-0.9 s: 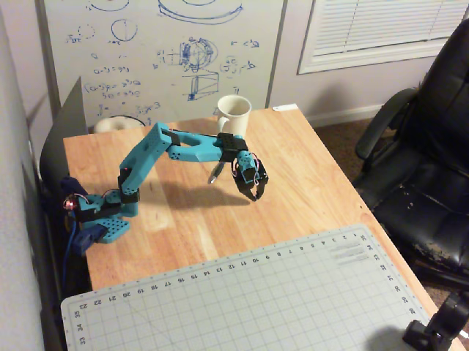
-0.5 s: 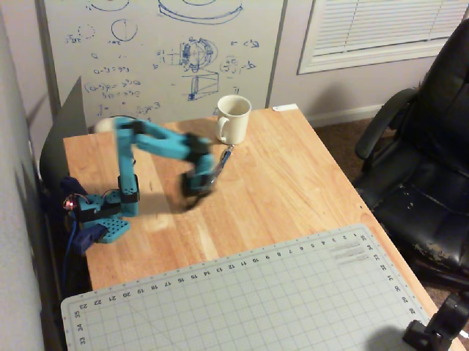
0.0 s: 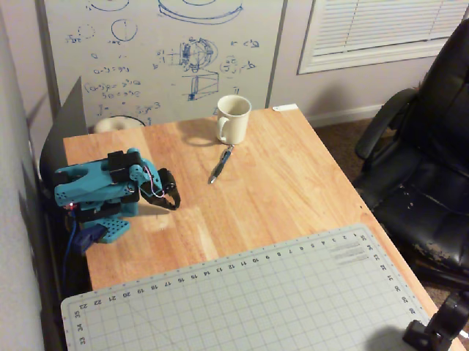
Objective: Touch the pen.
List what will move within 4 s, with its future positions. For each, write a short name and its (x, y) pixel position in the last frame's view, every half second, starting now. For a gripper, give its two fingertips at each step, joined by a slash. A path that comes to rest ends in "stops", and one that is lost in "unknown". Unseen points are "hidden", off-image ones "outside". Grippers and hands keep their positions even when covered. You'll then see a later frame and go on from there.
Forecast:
robot gripper: (174, 210)/(177, 208) (176, 207)/(179, 205) (181, 194)/(184, 192) (198, 171)/(201, 169) (226, 156)/(229, 155) (221, 162)/(226, 160) (221, 163)/(225, 162) stops

